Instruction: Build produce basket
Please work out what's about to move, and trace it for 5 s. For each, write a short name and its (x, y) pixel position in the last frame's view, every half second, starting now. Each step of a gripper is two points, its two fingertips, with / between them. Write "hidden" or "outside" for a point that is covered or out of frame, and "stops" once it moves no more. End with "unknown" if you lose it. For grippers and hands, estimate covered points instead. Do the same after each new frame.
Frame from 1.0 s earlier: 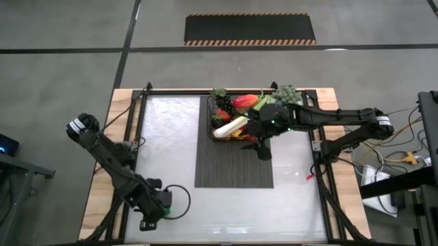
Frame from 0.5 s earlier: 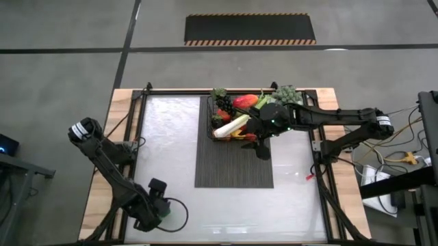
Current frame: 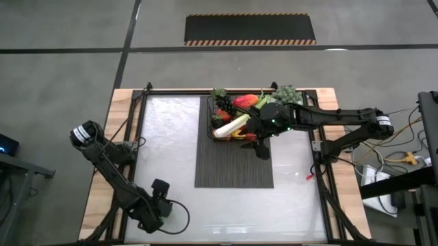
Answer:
green avocado: (160, 213) (168, 201) (176, 188) (196, 169) (209, 155) (219, 148) (224, 147) (223, 147) (232, 128) (251, 121) (253, 128)
robot's left gripper: (164, 201)/(160, 213) (164, 197)/(158, 212) (167, 195)/(163, 208) (196, 162)/(197, 176) (207, 144)/(211, 158) (217, 142)/(220, 157) (223, 140)/(227, 155) (221, 135)/(228, 154) (213, 129)/(221, 150) (207, 128)/(215, 149) (207, 129)/(215, 151)
robot's right gripper: (240, 146)/(238, 136) (240, 146)/(238, 136) (239, 146)/(238, 136) (231, 154)/(228, 143) (232, 158)/(229, 146) (228, 155)/(225, 139) (228, 154)/(225, 141) (227, 154)/(225, 142) (232, 135)/(234, 125) (253, 125)/(261, 117) (251, 125)/(259, 115)

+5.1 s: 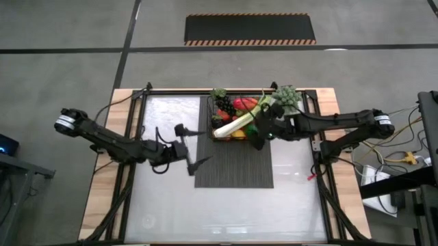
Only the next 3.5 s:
robot's left gripper: (207, 132)/(213, 154) (183, 157)/(175, 179) (174, 145)/(170, 166) (171, 144)/(169, 165) (174, 146)/(171, 166) (176, 147)/(173, 168) stops
robot's right gripper: (250, 127)/(257, 116) (251, 155)/(251, 143) (266, 140)/(269, 129) (280, 136)/(284, 125) (289, 132)/(290, 121) stops

